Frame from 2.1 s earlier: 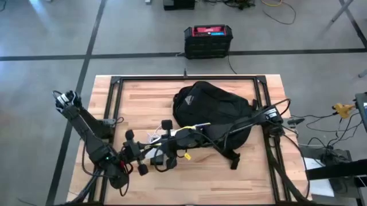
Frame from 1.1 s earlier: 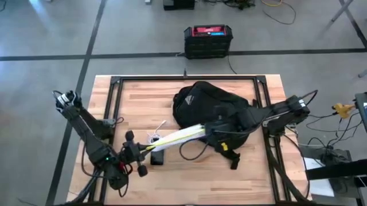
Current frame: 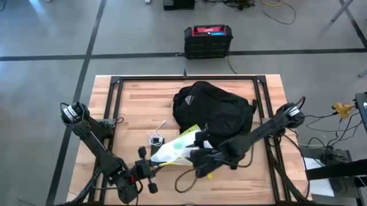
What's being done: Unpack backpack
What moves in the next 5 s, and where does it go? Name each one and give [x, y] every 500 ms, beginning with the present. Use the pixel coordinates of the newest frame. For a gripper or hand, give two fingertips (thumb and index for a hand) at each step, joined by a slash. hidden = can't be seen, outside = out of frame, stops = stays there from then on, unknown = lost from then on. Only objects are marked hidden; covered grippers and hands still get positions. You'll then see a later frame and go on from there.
black backpack: [213, 116] [213, 116] [213, 116] [213, 116] [213, 116] [213, 116] [213, 116] [213, 116] [213, 116] [210, 100] [210, 101]
left gripper: [163, 163]/[163, 165] [163, 163]/[164, 167] [164, 164]/[164, 168] [166, 162]/[166, 167] [174, 149]/[178, 158] [177, 146]/[179, 153] [174, 151]/[175, 153] [173, 151]/[174, 153] [171, 151]/[173, 153] [174, 151]/[175, 153] [176, 148]/[177, 151]
right gripper: [186, 147]/[186, 158] [184, 147]/[184, 158] [181, 147]/[183, 157] [179, 146]/[181, 156] [178, 142]/[179, 157] [180, 146]/[181, 157] [183, 151]/[184, 156] [192, 150]/[193, 156] [212, 148]/[215, 156] [209, 121]/[212, 126] [203, 137]/[205, 142]

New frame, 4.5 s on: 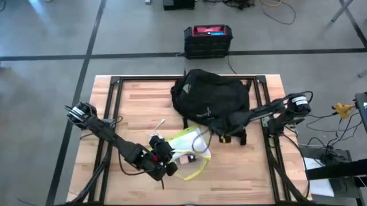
black wall charger: [192, 158] [192, 158] [192, 158] [192, 158] [192, 158] [200, 159] [224, 168] stops
left gripper: [174, 151]/[175, 153] [176, 148]/[177, 151] [178, 146]/[179, 149] [179, 146]/[180, 149] [179, 147]/[180, 149] [179, 147]/[180, 149] [179, 147]/[180, 149] [179, 147]/[180, 149] [179, 147]/[180, 149] [180, 147]/[181, 150] [184, 148]/[185, 151]
right gripper: [209, 121]/[212, 126] [203, 137]/[205, 142] [197, 152]/[198, 158] [192, 155]/[194, 161] [188, 154]/[190, 161] [198, 156]/[200, 163] [222, 164]/[225, 172] [219, 164]/[222, 172] [196, 158]/[199, 165] [182, 153]/[184, 161] [201, 156]/[203, 163]

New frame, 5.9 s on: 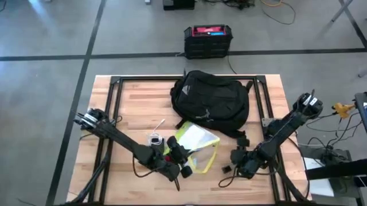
translucent pouch with yellow zipper: [194, 146] [193, 147] [193, 147] [190, 147] [185, 146] [184, 147] [182, 148] [181, 149] stops
pink wall charger: hidden hidden [238, 165] [238, 165] [238, 165] [239, 165] [242, 168] [245, 170] [247, 172] stops
slim blue-violet packet: hidden hidden hidden hidden hidden [199, 153] hidden hidden hidden hidden [238, 163]
left gripper: [192, 151]/[193, 153] [191, 151]/[192, 153] [191, 151]/[192, 153] [191, 150]/[192, 152] [188, 151]/[189, 153] [182, 155]/[183, 157] [181, 155]/[182, 157] [180, 155]/[181, 157] [179, 155]/[180, 157] [177, 154]/[178, 156] [175, 153]/[176, 154]
right gripper: [235, 160]/[237, 168] [220, 157]/[222, 168] [205, 154]/[208, 168] [189, 152]/[192, 161] [189, 150]/[190, 154] [200, 151]/[202, 157] [202, 155]/[204, 164] [205, 159]/[206, 170] [205, 162]/[206, 175] [197, 160]/[198, 173] [190, 159]/[190, 170]

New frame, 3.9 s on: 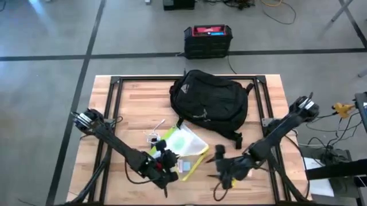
light blue wall charger: [186, 166] [187, 166] [187, 165] [188, 165] hidden hidden hidden hidden [235, 174] stops
right gripper: [206, 162]/[208, 176] [199, 160]/[199, 173] [191, 159]/[191, 170] [196, 159]/[196, 170] [218, 163]/[219, 172] [232, 167]/[234, 175] [229, 168]/[231, 177] [205, 166]/[207, 179] [189, 164]/[190, 179] [184, 161]/[186, 177] [184, 159]/[185, 175]

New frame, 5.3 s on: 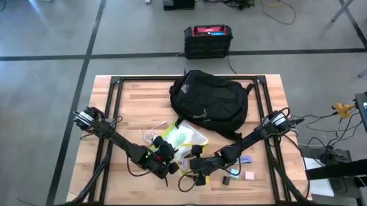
purple and white card box: [179, 164] [179, 163] [180, 162] [180, 162] [181, 161] [191, 166] [210, 169] [226, 164] stops
right gripper: [183, 157]/[185, 173] [182, 157]/[184, 171] [181, 156]/[183, 168] [181, 156]/[182, 167] [182, 156]/[183, 167] [194, 159]/[196, 172] [214, 161]/[217, 175] [231, 156]/[233, 170] [233, 154]/[235, 167] stops

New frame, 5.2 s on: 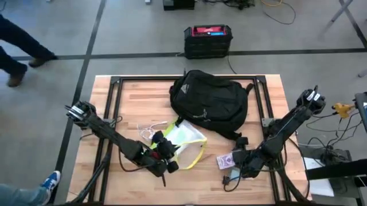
translucent pouch with yellow zipper: [180, 144] [183, 146] [182, 146] [173, 152] [172, 149] [172, 148] [170, 148] [169, 148] [169, 148] [168, 152] [166, 157]
left gripper: [178, 145]/[180, 147] [183, 150]/[186, 152] [183, 150]/[186, 152] [183, 153]/[185, 155] [177, 157]/[179, 158] stops
right gripper: [231, 152]/[234, 169] [201, 153]/[204, 170] [185, 151]/[188, 161] [179, 154]/[181, 157] [191, 154]/[192, 158] [185, 155]/[187, 159] [178, 156]/[180, 160] [177, 157]/[178, 162] [185, 155]/[187, 159] [187, 148]/[188, 152] [184, 140]/[185, 145]
human hand on the right: outside outside outside outside outside [25, 142]/[28, 147] [46, 106]/[50, 109] [55, 40]/[63, 34] outside outside outside

